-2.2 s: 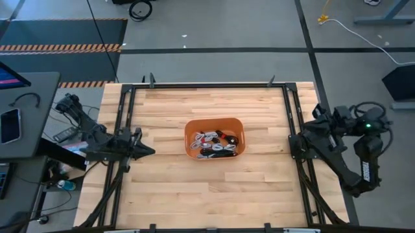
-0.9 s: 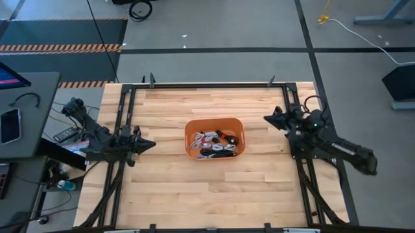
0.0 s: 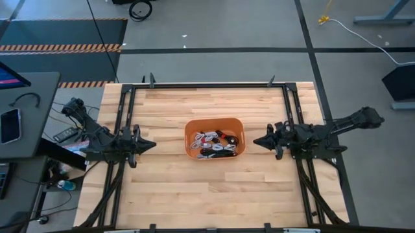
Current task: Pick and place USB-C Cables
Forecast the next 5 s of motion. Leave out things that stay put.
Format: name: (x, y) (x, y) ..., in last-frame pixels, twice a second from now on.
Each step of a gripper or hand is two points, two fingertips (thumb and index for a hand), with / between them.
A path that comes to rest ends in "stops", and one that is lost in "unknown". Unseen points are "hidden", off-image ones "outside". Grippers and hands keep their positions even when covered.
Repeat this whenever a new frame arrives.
robot's right gripper: (254, 140)/(254, 140) (252, 137)/(252, 137) (265, 135)/(265, 134) (255, 138)/(255, 137) (254, 133)/(254, 133) (255, 146)/(255, 145) (256, 145)/(256, 144) (275, 131)/(275, 130) stops

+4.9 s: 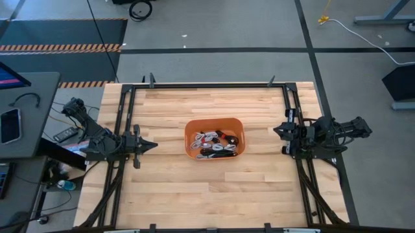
human hand: outside outside outside outside outside outside outside outside (3, 219)/(18, 219) (10, 218)/(22, 221) (12, 218)/(23, 223)
robot's right gripper: (273, 129)/(273, 128) (283, 122)/(283, 121) (272, 129)/(271, 128) (259, 133)/(259, 133) stops

